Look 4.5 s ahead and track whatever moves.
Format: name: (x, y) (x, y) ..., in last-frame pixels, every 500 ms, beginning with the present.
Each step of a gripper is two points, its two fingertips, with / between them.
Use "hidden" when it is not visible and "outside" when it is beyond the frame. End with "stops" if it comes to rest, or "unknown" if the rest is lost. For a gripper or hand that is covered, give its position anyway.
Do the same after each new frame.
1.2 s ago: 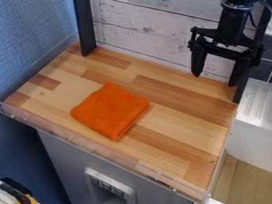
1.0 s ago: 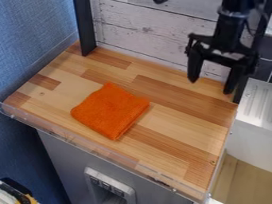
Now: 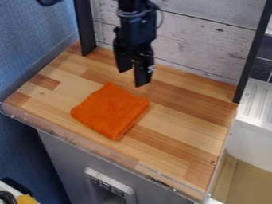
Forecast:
folded orange cloth: (110, 111) (110, 111) (110, 111) (110, 111) (110, 111) (108, 112) (106, 114) (103, 118) stops
black robot gripper: (125, 72)/(142, 86) (110, 77)/(122, 91) (108, 83)/(114, 95) (109, 92)/(111, 104) (110, 100)/(114, 112) (106, 104)/(109, 115) (102, 107)/(105, 118) (100, 115)/(104, 120) (108, 120)/(111, 121) (109, 119)/(113, 120)

